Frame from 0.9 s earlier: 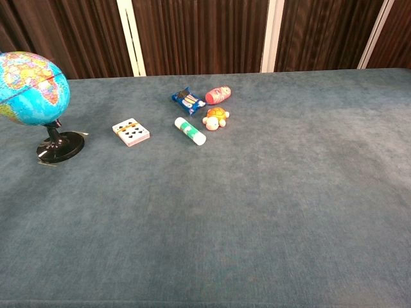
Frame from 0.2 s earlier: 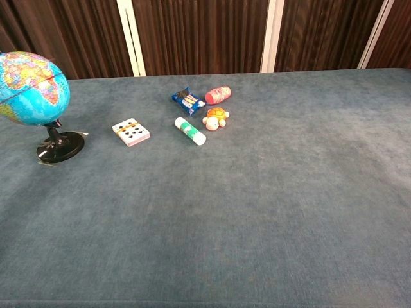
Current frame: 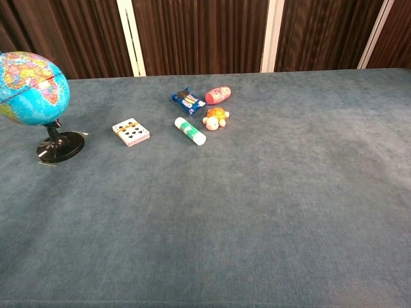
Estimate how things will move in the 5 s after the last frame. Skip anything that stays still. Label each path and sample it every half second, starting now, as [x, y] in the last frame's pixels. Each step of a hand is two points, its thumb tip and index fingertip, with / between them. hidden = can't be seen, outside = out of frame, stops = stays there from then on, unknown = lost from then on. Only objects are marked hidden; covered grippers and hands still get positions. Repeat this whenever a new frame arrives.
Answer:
left robot hand: outside [4, 57]/[0, 26] [21, 71]/[0, 45] [21, 74]/[0, 50] [8, 82]/[0, 55] outside outside outside [4, 49]/[0, 16] [28, 69]/[3, 12] [15, 73]/[0, 38]

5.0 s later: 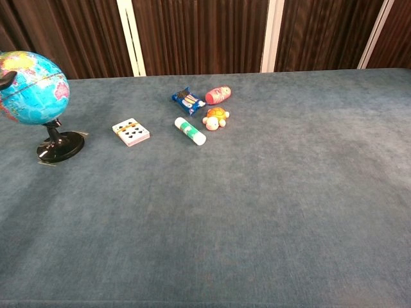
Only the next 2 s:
left robot hand: [15, 73]/[0, 38] [3, 81]/[0, 52] outside outside outside

